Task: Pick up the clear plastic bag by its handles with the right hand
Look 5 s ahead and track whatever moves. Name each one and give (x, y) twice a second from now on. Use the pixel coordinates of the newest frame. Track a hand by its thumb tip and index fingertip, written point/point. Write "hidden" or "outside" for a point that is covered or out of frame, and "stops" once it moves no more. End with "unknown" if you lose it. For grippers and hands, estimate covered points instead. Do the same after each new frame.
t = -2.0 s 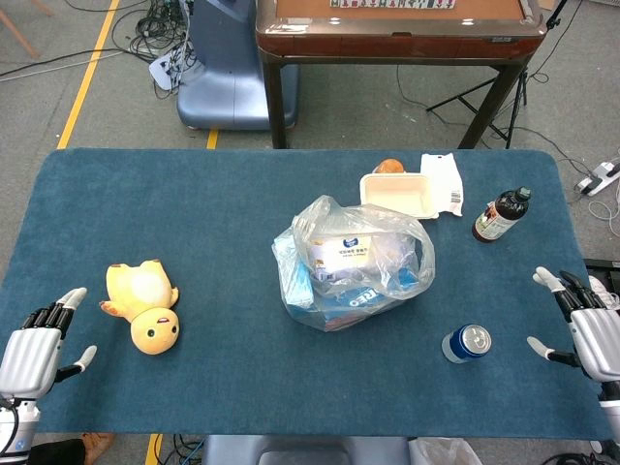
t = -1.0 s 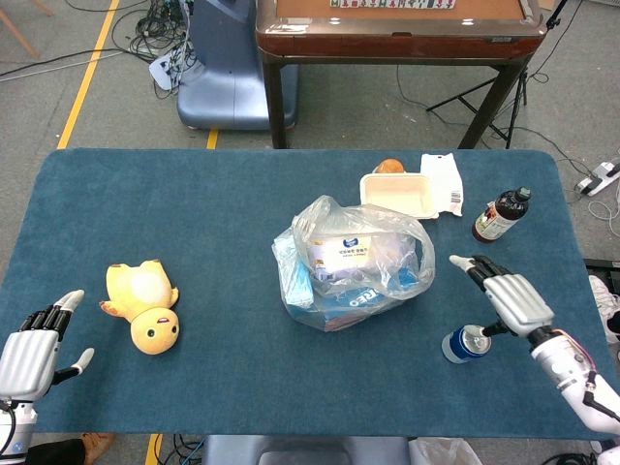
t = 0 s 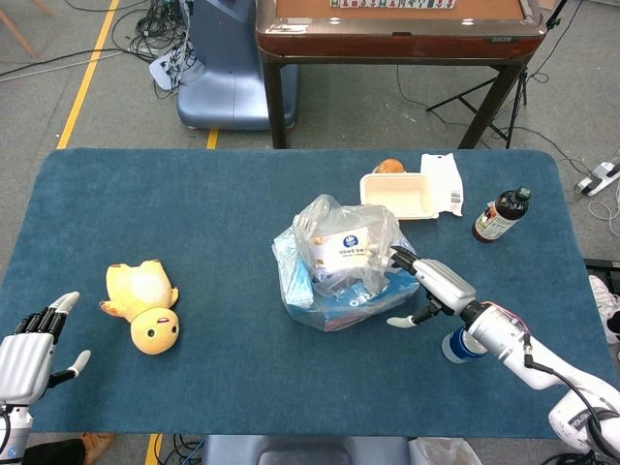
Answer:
left robot hand: (88, 352)/(77, 294) (89, 353)/(78, 294) (82, 354)/(71, 294) (81, 353)/(69, 294) (79, 353)/(67, 294) (78, 354)/(65, 294) (78, 354)/(67, 295) (77, 354)/(65, 295) (75, 356)/(63, 296) stops
right robot hand: (388, 321)/(368, 249) (377, 314)/(356, 249) (364, 296)/(345, 244) (380, 281)/(359, 254) (377, 276)/(342, 255) (368, 272)/(335, 250) (363, 266)/(337, 242) (335, 270)/(314, 242) (317, 265)/(302, 240) (312, 265)/(300, 241) (297, 256)/(283, 235)

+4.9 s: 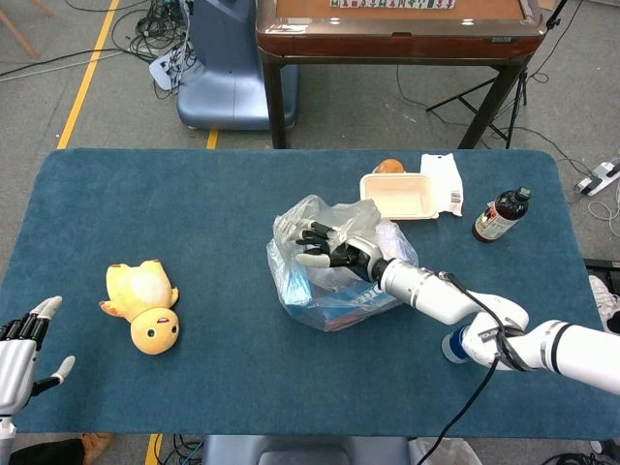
right robot hand: (296, 258)/(284, 237) (299, 247)/(280, 226) (296, 244)/(277, 219) (292, 245)/(271, 221) (286, 245)/(262, 225) (280, 245)/(255, 228) (281, 240)/(251, 226) (285, 243)/(254, 240) (292, 227)/(247, 240) (295, 213)/(248, 240) (314, 200)/(282, 229)

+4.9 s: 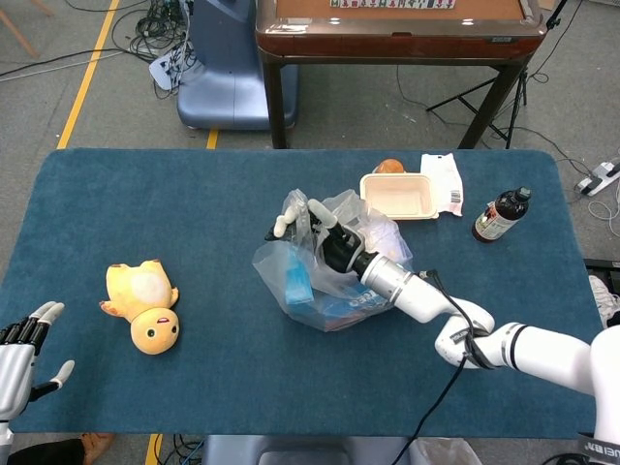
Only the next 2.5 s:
clear plastic bag of groceries: (335, 263) (339, 262) (343, 257) (345, 250) (328, 233) (315, 221)
right robot hand: (310, 202)/(277, 233) (330, 189)/(302, 210) (334, 183)/(322, 187) (328, 171)/(332, 167) (319, 148)/(328, 144) (303, 119)/(315, 117)

